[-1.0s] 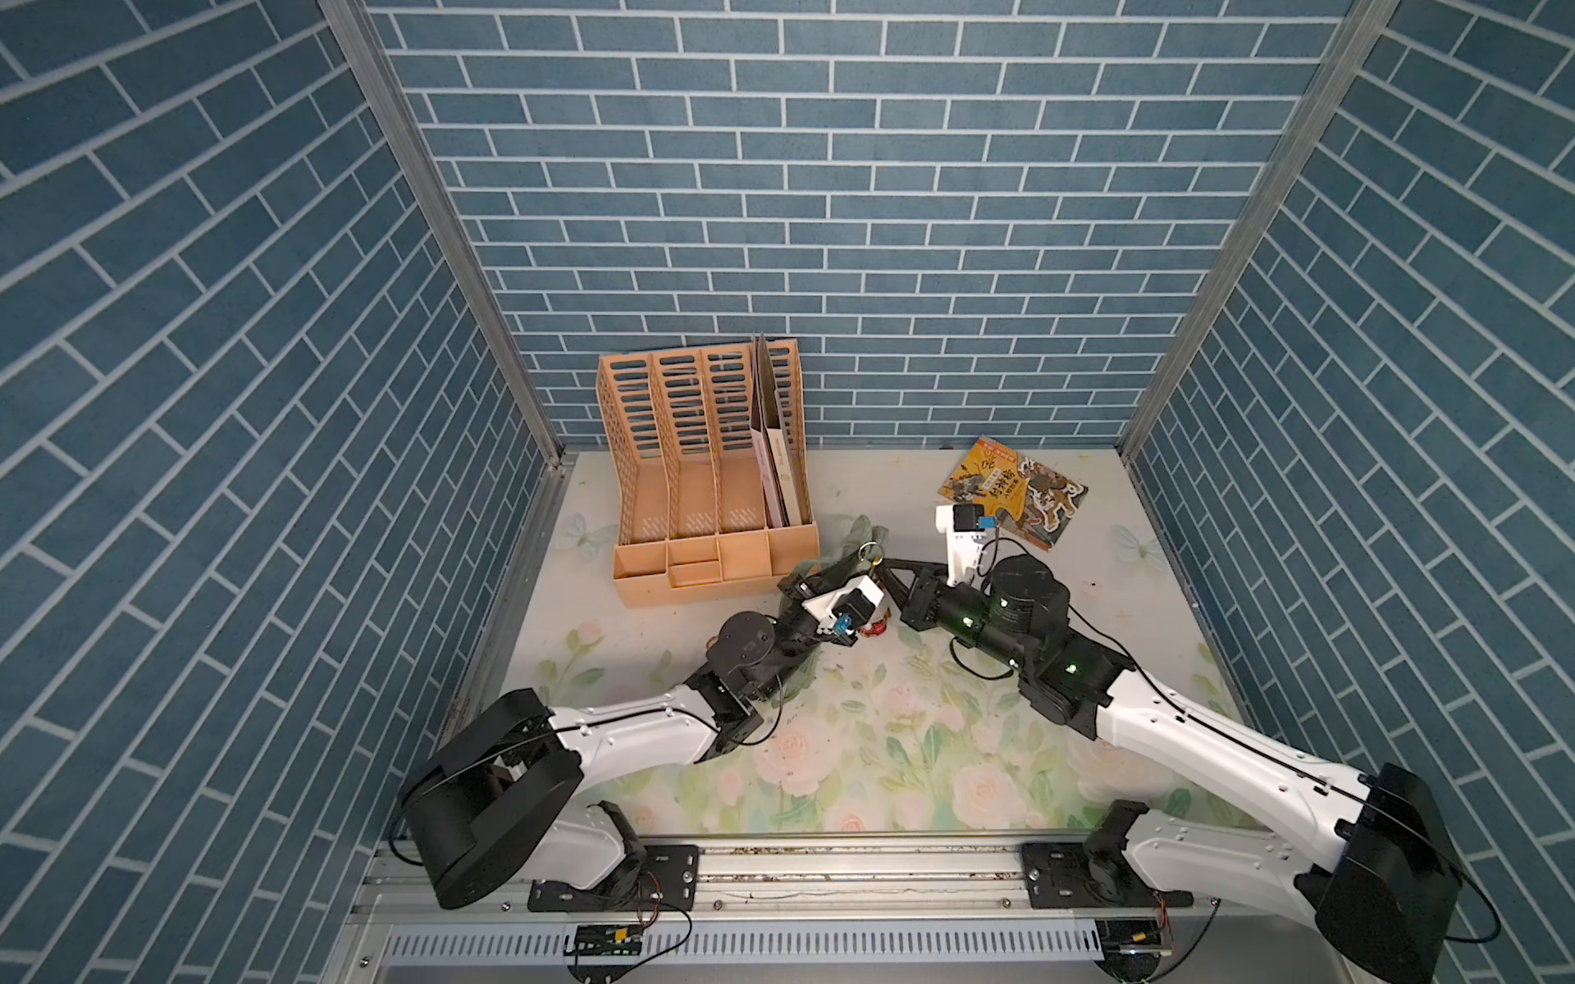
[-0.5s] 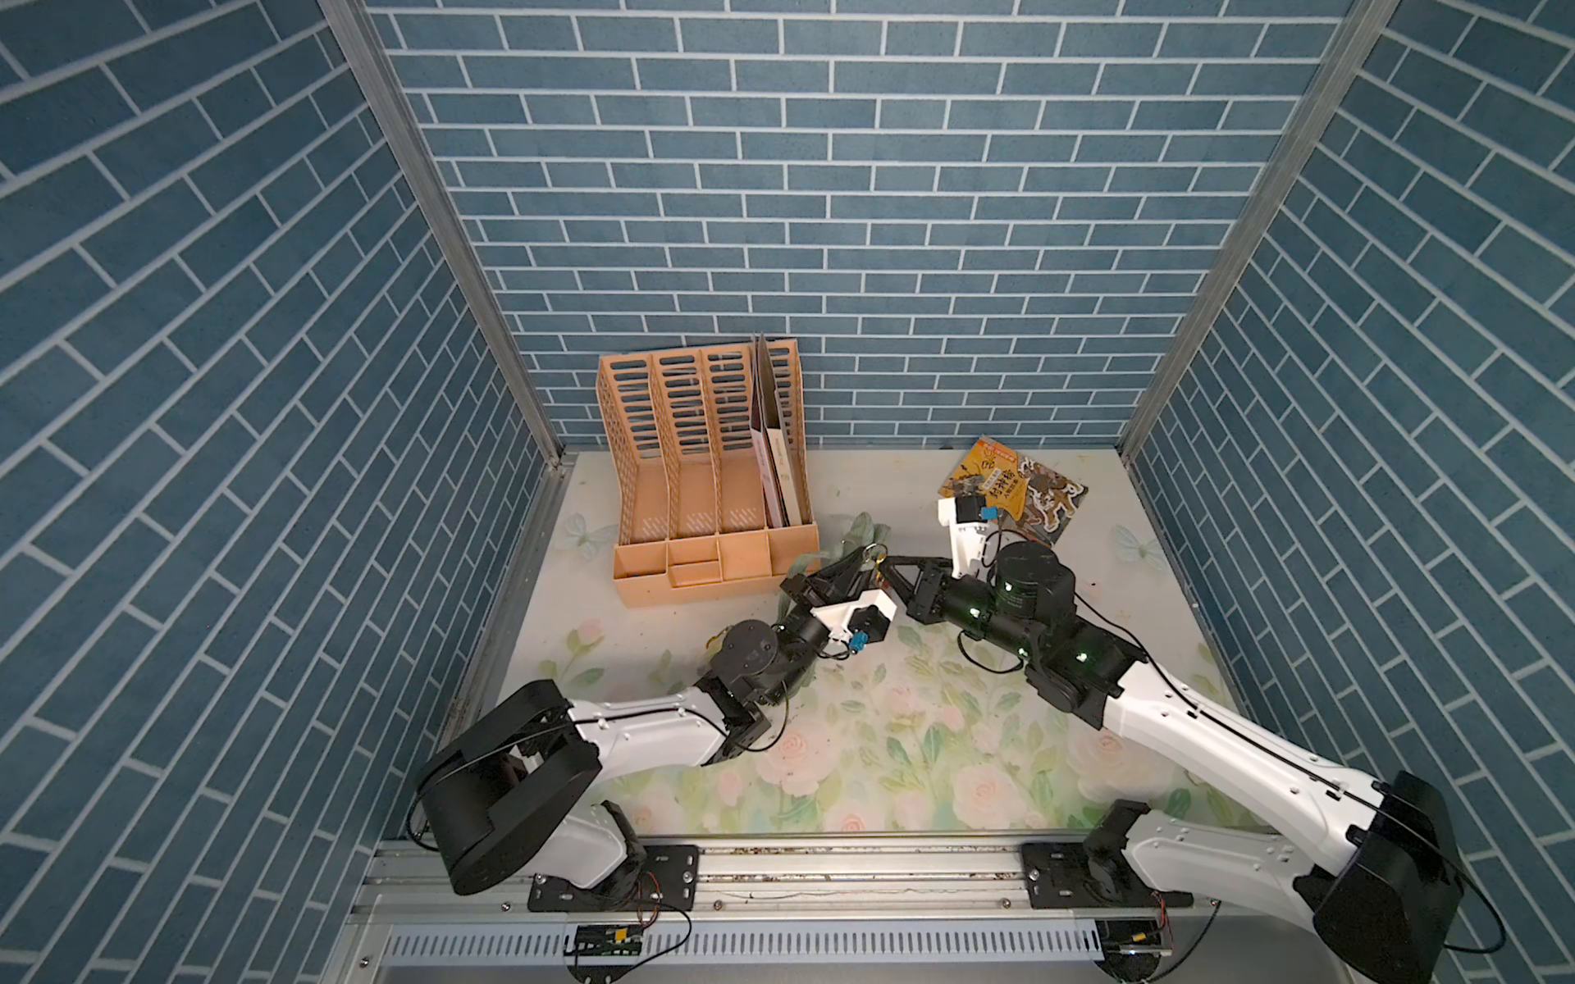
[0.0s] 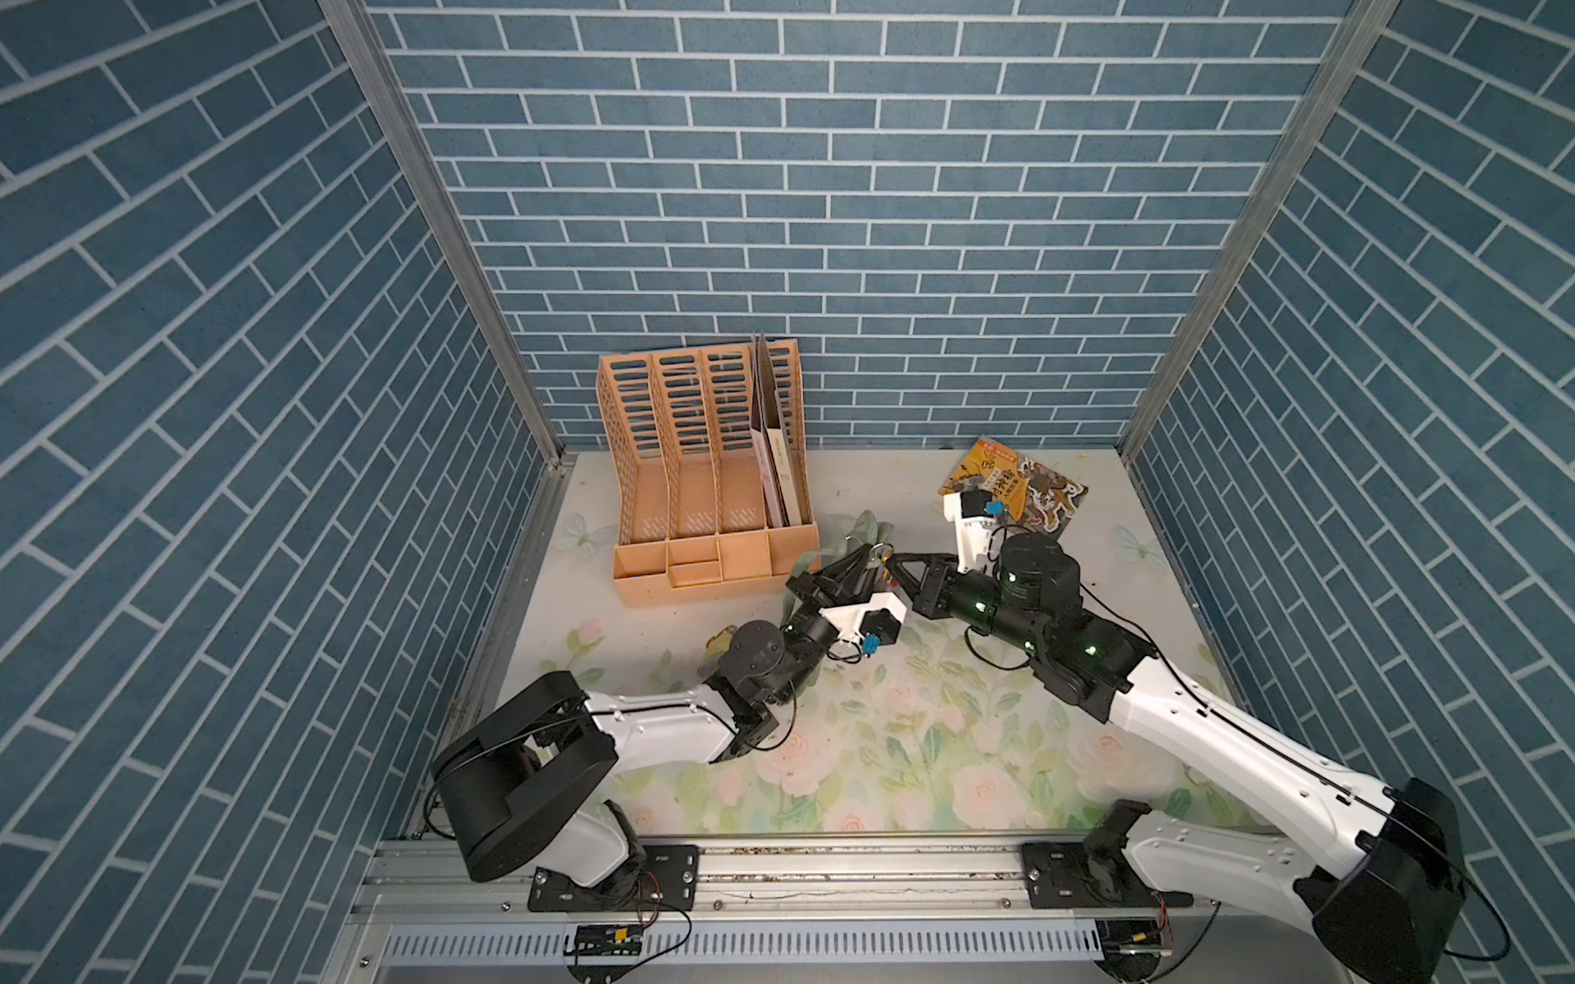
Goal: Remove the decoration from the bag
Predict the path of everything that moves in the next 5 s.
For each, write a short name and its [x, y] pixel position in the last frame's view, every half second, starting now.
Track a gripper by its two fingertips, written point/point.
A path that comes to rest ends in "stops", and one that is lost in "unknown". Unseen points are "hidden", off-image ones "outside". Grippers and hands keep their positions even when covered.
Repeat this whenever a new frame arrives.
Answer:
green fabric bag: [832, 585] [842, 601] [852, 616] [853, 641] [853, 662] [862, 670] stops
red and white plush keychain: [881, 598] [905, 582] [928, 567] [946, 567] [952, 574] [946, 575] [939, 578] [932, 578] stops
robot's left gripper: [873, 550]/[879, 556] [889, 566]/[893, 572] [889, 580]/[893, 586] [929, 644]/[934, 657] [923, 625]/[938, 658] [935, 574]/[955, 607] [929, 548]/[949, 573] [936, 550]/[947, 565] [937, 551]/[941, 555] stops
robot's right gripper: [889, 557]/[892, 558] [907, 518]/[911, 518] [921, 510]/[924, 510] [957, 519]/[960, 519] [961, 525]/[965, 525] [954, 526]/[958, 526] [948, 527]/[951, 527] [941, 532]/[944, 532] [937, 535]/[941, 535] [931, 542]/[940, 542] [922, 550]/[939, 551]

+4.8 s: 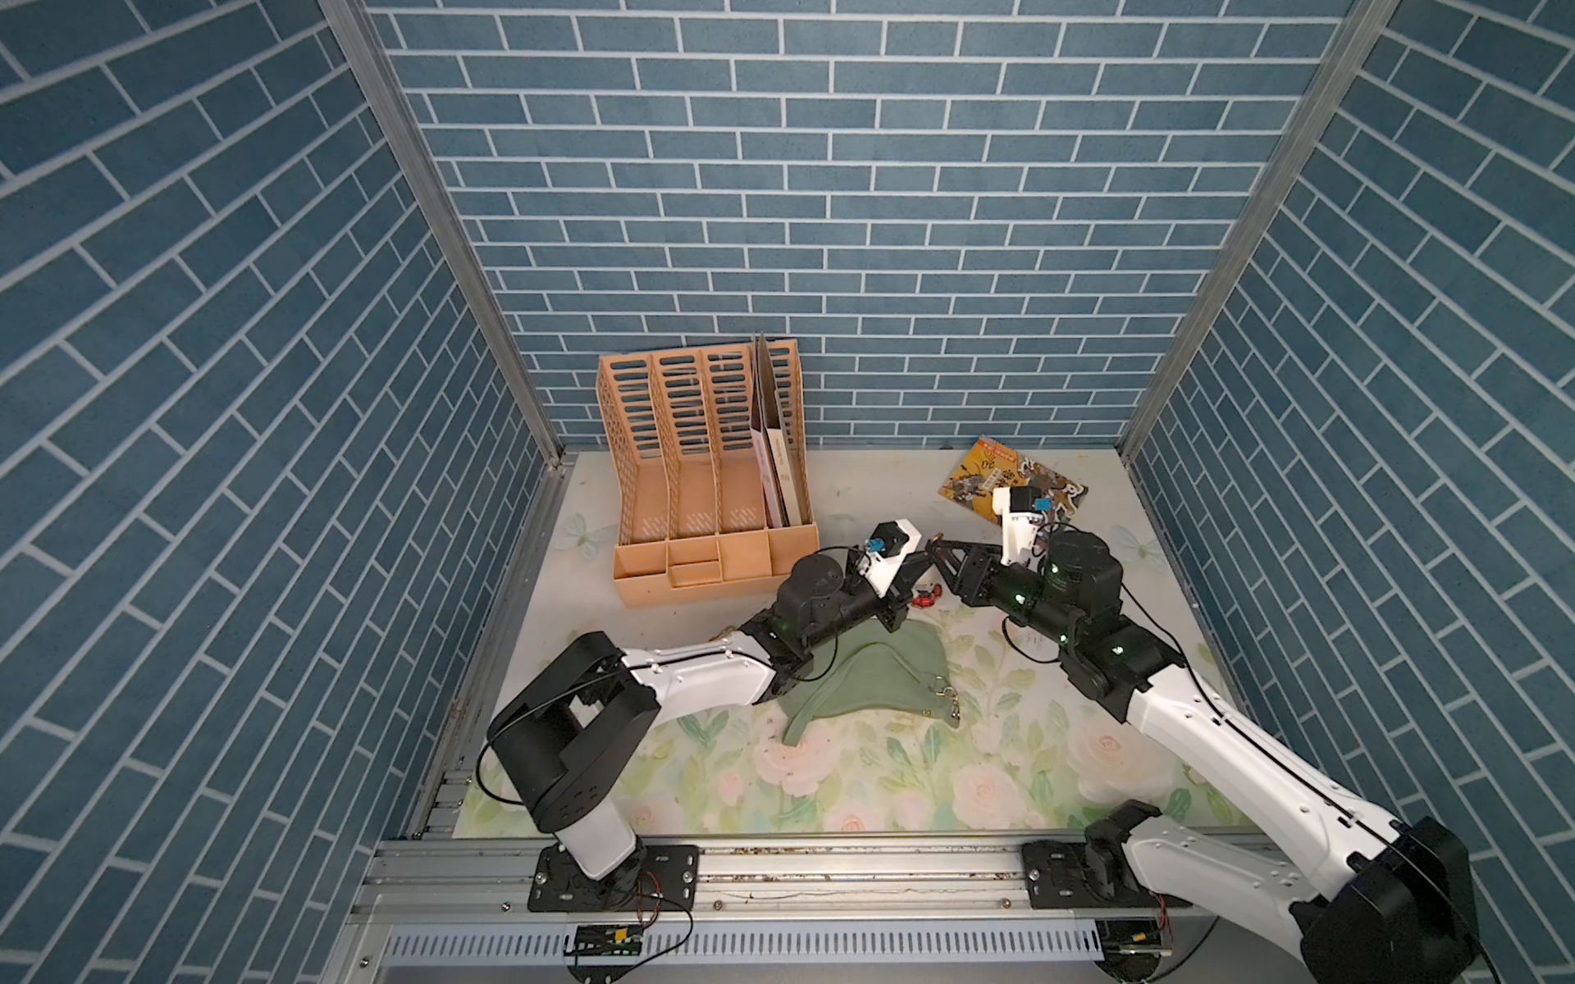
red and white plush keychain: [925, 583] [925, 585] [921, 581] [914, 575] [959, 608] [1006, 643] [1015, 646] stops
robot's left gripper: [932, 556]/[934, 559] [929, 560]/[932, 562] [922, 557]/[925, 559] [915, 540]/[917, 542] [907, 534]/[909, 536] [1020, 625]/[1022, 627] [1014, 639]/[1024, 642] [976, 617]/[998, 621] [870, 569]/[901, 576] [691, 548]/[739, 547] [591, 586]/[642, 571]
robot's right gripper: [926, 546]/[939, 547] [918, 556]/[937, 559] [908, 549]/[930, 555] [908, 557]/[933, 560] [951, 548]/[974, 549] [1052, 527]/[1082, 541] [1058, 536]/[1087, 551] [1046, 545]/[1075, 560] [1030, 557]/[1072, 573] [1032, 550]/[1085, 563] [1056, 572]/[1114, 583]

